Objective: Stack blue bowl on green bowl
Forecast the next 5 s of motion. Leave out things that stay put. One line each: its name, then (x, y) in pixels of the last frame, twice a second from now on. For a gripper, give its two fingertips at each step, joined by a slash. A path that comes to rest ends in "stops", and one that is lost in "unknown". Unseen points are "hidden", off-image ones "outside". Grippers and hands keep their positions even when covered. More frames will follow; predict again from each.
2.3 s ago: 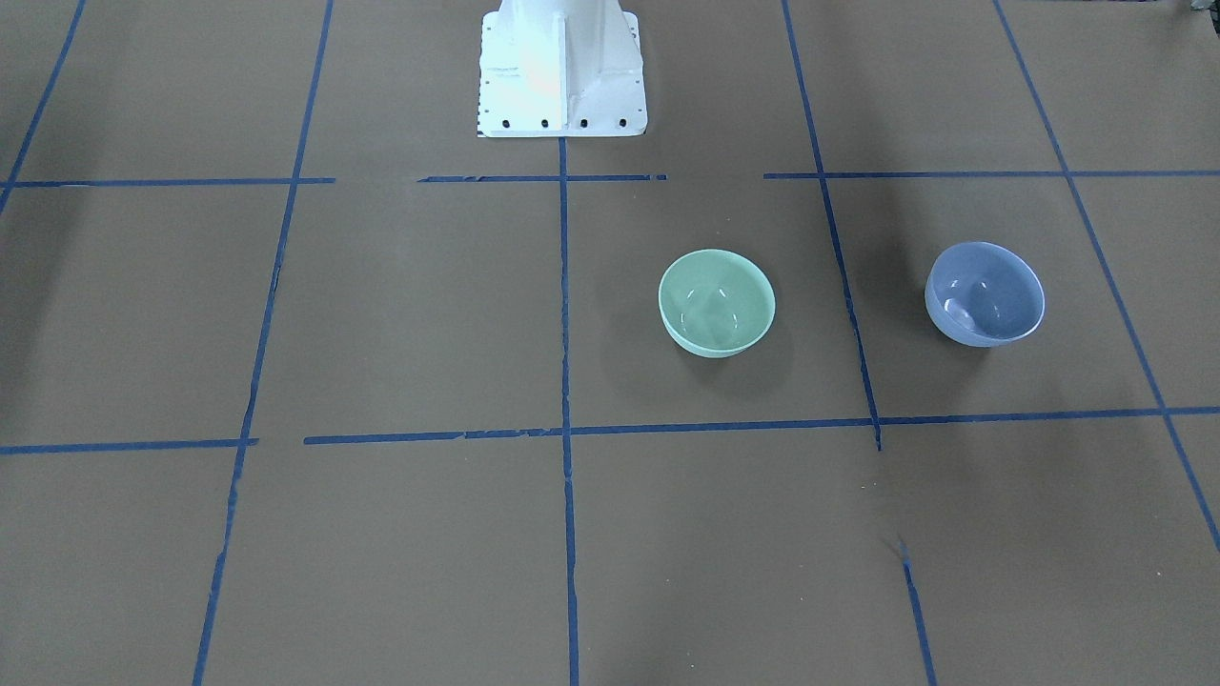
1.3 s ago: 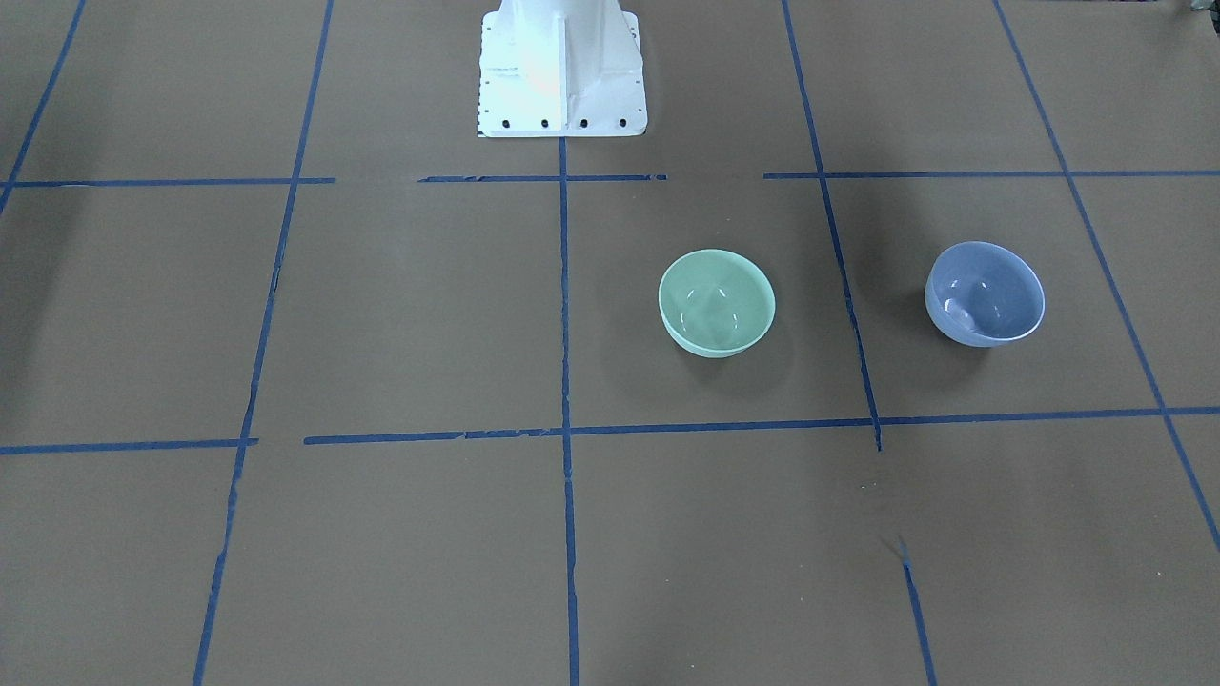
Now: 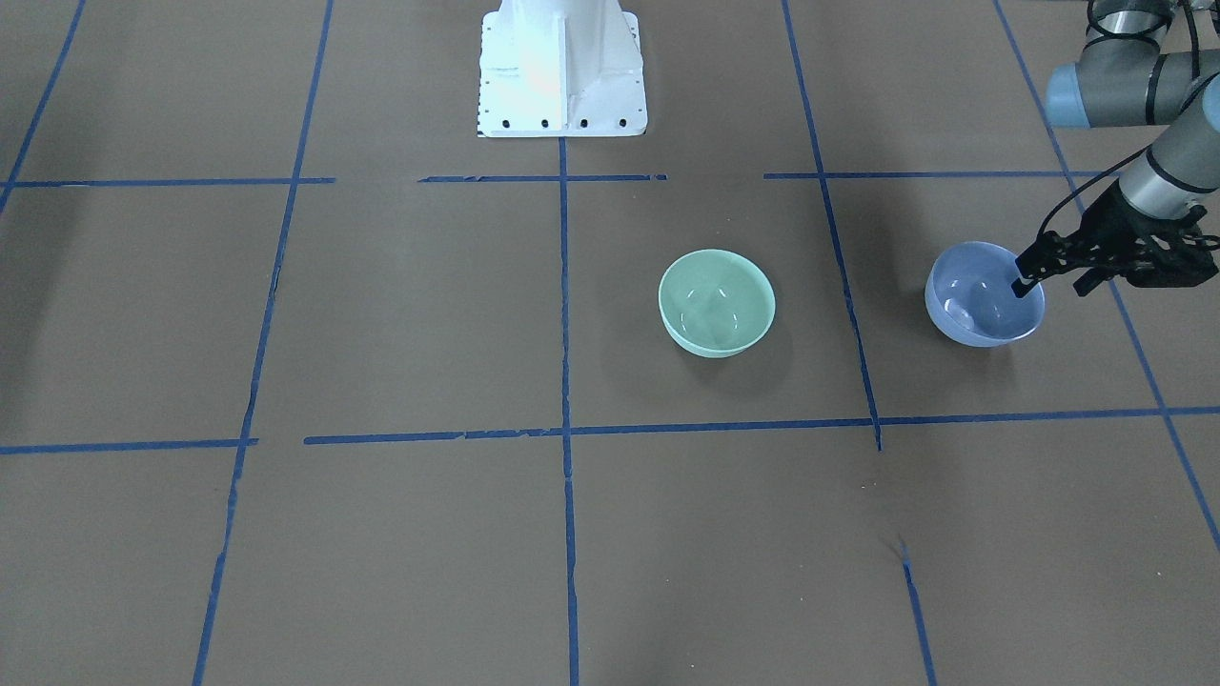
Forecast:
blue bowl: (986, 293) (983, 295) (985, 281) (1005, 243) (1024, 205) (987, 197) (876, 230) (765, 262) (735, 276) (727, 281) (723, 287)
robot's left gripper: (1074, 292)/(1016, 292) (1036, 299)/(996, 299) (1021, 289)/(1019, 288) (1038, 246)/(1035, 246) (1115, 205)/(1112, 205) (1006, 193)/(1003, 193) (855, 228)/(852, 228) (801, 261)/(798, 262) (776, 277)/(774, 277) (774, 276)/(771, 277) (788, 277)/(758, 280)

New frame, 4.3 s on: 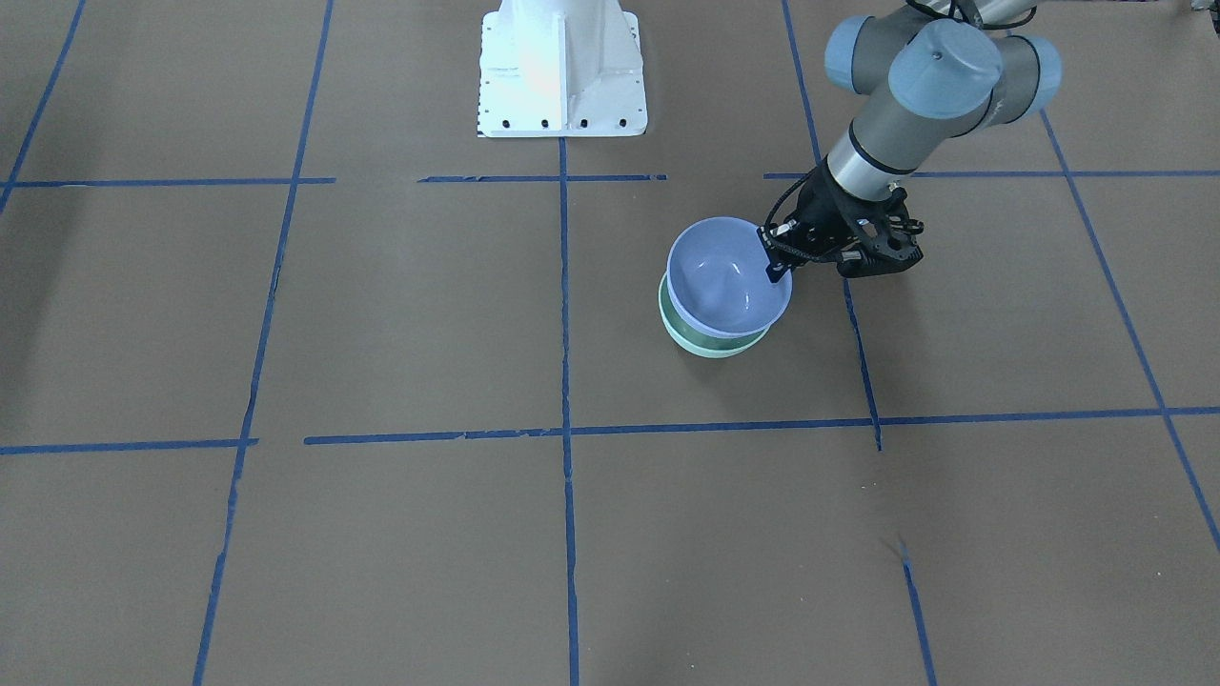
robot's left gripper: (773, 276)/(771, 276) (780, 277)/(765, 278) (801, 272)/(748, 274) (879, 289)/(810, 282) (1072, 313)/(988, 296) outside/(1186, 275) outside outside stops

